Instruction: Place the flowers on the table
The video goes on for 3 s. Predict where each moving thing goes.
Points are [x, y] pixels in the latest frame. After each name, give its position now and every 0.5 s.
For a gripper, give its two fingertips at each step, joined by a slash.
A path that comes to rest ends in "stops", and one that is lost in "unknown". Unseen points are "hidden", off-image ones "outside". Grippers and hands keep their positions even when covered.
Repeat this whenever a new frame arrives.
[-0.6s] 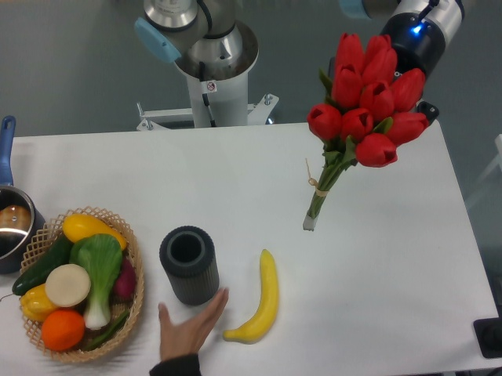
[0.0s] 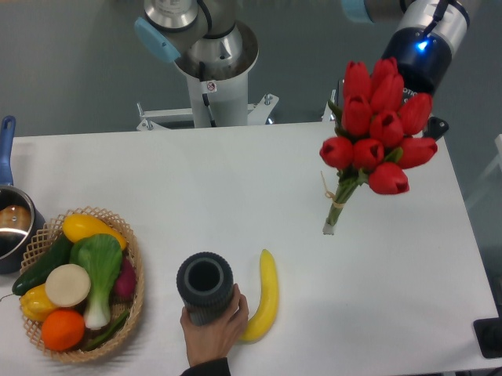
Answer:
red tulip bouquet: [376, 137] [399, 151] [412, 169] [402, 195] [380, 223] [376, 246] [373, 262]
gripper: [368, 178]/[339, 165] [387, 187]/[358, 177] [421, 184]/[396, 182] [403, 196]/[383, 195] [388, 216]/[370, 214] [385, 237]/[366, 235] [397, 246]/[359, 243]

